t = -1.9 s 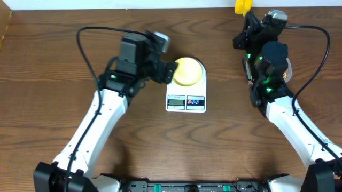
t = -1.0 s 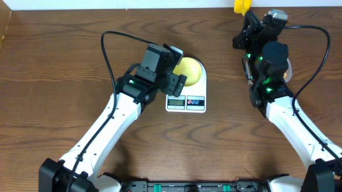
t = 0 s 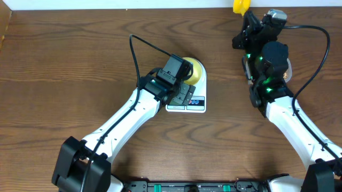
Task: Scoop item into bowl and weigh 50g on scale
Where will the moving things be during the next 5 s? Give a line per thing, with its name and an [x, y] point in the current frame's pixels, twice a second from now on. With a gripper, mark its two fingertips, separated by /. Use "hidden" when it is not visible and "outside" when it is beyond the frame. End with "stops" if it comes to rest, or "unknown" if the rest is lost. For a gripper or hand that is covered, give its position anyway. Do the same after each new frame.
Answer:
robot's left gripper: [168, 82]/[189, 92] [167, 85]/[187, 96] [167, 87]/[187, 98] [171, 89]/[190, 101] [169, 88]/[188, 100] [171, 89]/[189, 103] [170, 87]/[188, 100] [169, 86]/[187, 99] [173, 87]/[190, 101] stops

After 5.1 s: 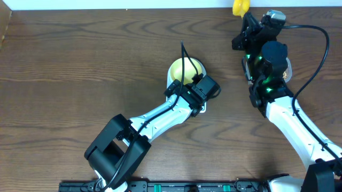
robot's left gripper: [173, 88]/[189, 102] [172, 88]/[187, 102] [172, 88]/[187, 102] [175, 88]/[189, 103] [175, 87]/[190, 103] [175, 86]/[190, 101] [175, 86]/[190, 101] [175, 86]/[189, 101] [175, 86]/[189, 101] [179, 83]/[191, 100] [178, 83]/[191, 99]

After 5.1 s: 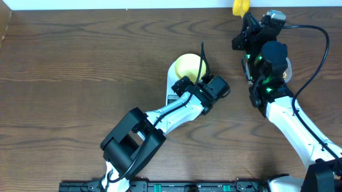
yellow scoop: [242, 9] [242, 9] [243, 10] [245, 11] [245, 11] [246, 11] [248, 12] stops
robot's left gripper: [178, 83]/[190, 99] [176, 84]/[190, 100] [174, 86]/[189, 101] [174, 81]/[192, 97] [170, 74]/[192, 87] [171, 70]/[193, 83] [170, 65]/[193, 77] [165, 64]/[188, 75] [164, 68]/[186, 79] [162, 71]/[184, 82] [164, 68]/[186, 79]

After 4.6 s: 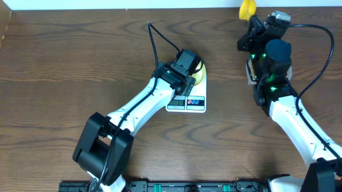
yellow scoop: [248, 12] [248, 12] [248, 12] [248, 12] [248, 12] [249, 12] [249, 13] [250, 15] [252, 17] [253, 19] [253, 20]
robot's left gripper: [162, 71]/[184, 82] [164, 68]/[186, 79] [161, 70]/[183, 81] [160, 69]/[182, 80] [161, 68]/[183, 79] [157, 53]/[183, 63] [133, 50]/[162, 58] [128, 59]/[154, 75] [132, 62]/[156, 79] [132, 67]/[156, 83] [132, 67]/[156, 83]
robot's right gripper: [252, 18]/[252, 18] [252, 18]/[252, 18] [252, 18]/[252, 18] [252, 18]/[252, 18] [252, 19]/[252, 19] [252, 19]/[252, 19] [253, 18]/[253, 18] [260, 18]/[260, 18] [261, 22]/[261, 22] stops

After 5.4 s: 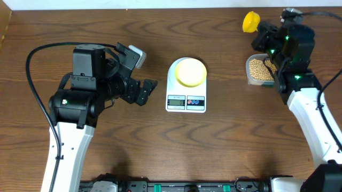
yellow scoop: [253, 23] [259, 23] [272, 23] [283, 21] [280, 24] [274, 34] [271, 42] [274, 44] stops
robot's right gripper: [260, 24]/[260, 24] [265, 22]/[265, 22] [277, 21]/[277, 21] [289, 16]/[289, 16] [281, 21]/[281, 21] [274, 25]/[274, 25] [272, 36]/[272, 36] [273, 42]/[273, 42] [276, 46]/[276, 46] [273, 47]/[273, 47] [273, 47]/[273, 47]

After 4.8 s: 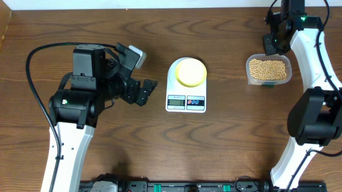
yellow scoop: [275, 44] [275, 43] [285, 40] [287, 54] [284, 59] [282, 63] [280, 67] [280, 66] [280, 66] [277, 70] [275, 69]
robot's right gripper: [272, 48]/[272, 48] [275, 46]/[275, 46] [289, 41]/[289, 41] [288, 55]/[288, 55] [285, 60]/[285, 60] [283, 64]/[283, 64] [281, 68]/[281, 68] [282, 65]/[282, 65] [282, 64]/[282, 64] [279, 73]/[279, 73] [272, 72]/[272, 72]

